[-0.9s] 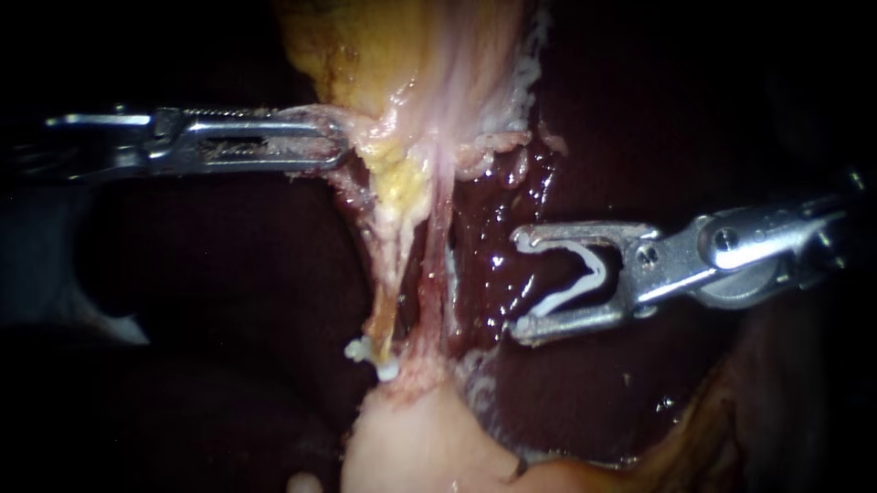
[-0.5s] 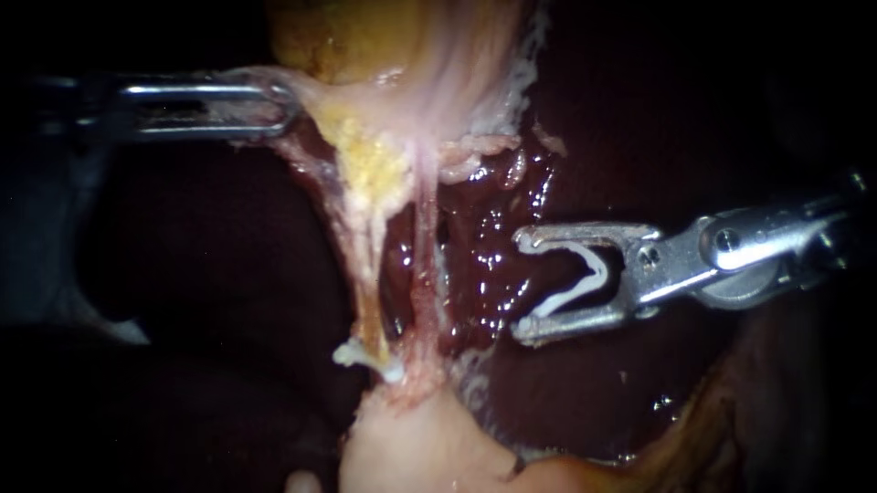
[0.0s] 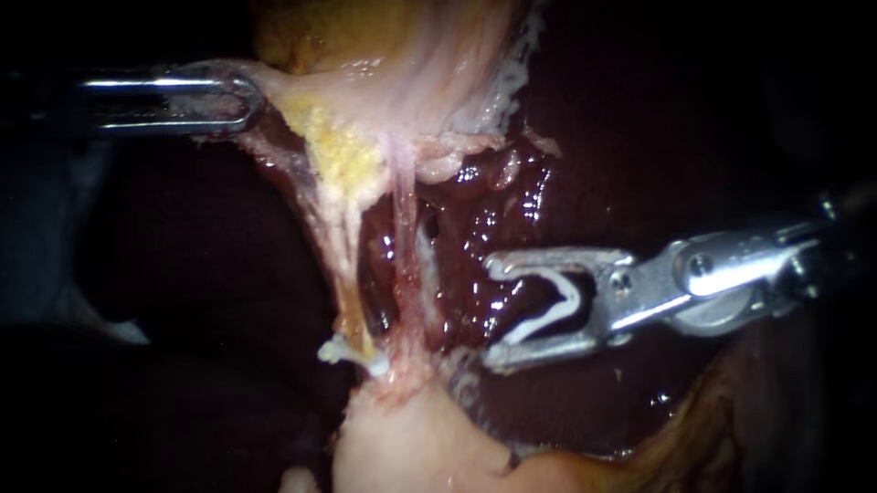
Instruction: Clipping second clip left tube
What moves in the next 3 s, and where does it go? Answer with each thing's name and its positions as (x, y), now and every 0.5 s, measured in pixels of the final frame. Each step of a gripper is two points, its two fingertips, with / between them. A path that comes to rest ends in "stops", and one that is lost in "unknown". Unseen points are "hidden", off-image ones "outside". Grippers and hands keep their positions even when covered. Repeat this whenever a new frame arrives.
white surgical clip: (540, 305) (478, 312) (417, 318) (357, 339) (332, 382) (321, 393) (312, 394)
right gripper: (488, 266)/(486, 360) (432, 276)/(427, 364) (376, 286)/(367, 368) (316, 308)/(309, 388) (290, 352)/(280, 434) (278, 375)/(272, 426) (270, 389)/(269, 408)

